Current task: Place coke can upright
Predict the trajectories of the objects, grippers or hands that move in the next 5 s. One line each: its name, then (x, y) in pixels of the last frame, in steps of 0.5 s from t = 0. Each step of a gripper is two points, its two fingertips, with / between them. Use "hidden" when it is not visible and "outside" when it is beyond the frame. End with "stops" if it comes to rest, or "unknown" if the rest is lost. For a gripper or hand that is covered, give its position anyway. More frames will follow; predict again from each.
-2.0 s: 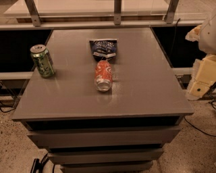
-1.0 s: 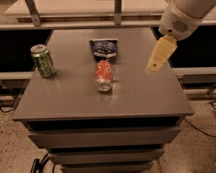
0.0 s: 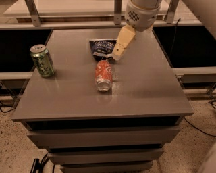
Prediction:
robot gripper: (115, 59)/(148, 31) (111, 60)/(148, 33) (102, 63)/(147, 37) (101, 63)/(148, 41) (97, 62)/(147, 44) (93, 60)/(144, 48) (91, 60)/(143, 50) (85, 68)/(135, 59) (81, 75)/(128, 67) (80, 77)/(128, 72) (79, 76)/(127, 75)

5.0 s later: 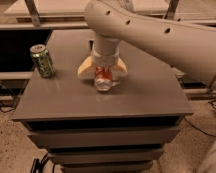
red coke can: (104, 76) (104, 76) (104, 76) (104, 76) (105, 76) (107, 76) (111, 75) (113, 73) (116, 71) (118, 69) (118, 68)
robot gripper: (79, 76)/(127, 75) (79, 76)/(126, 73) (80, 75)/(125, 72) (83, 75)/(124, 71) (90, 76)/(120, 73) (97, 77)/(118, 73) (100, 75)/(121, 69) (100, 72)/(120, 65) (103, 68)/(119, 60) (105, 66)/(118, 56) (106, 65)/(118, 54)

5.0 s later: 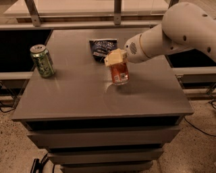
red coke can: (118, 68) (119, 62) (120, 59) (120, 57) (120, 55) (119, 56) (118, 56) (118, 60) (117, 64) (118, 65) (121, 65)
robot gripper: (106, 65)/(118, 54) (106, 59)/(118, 49) (107, 57)/(118, 46) (107, 56)/(118, 44) (108, 56)/(118, 42) (107, 57)/(117, 43) (106, 57)/(116, 43) (106, 61)/(116, 47) (106, 64)/(115, 49) (105, 67)/(116, 49) (104, 74)/(119, 46)

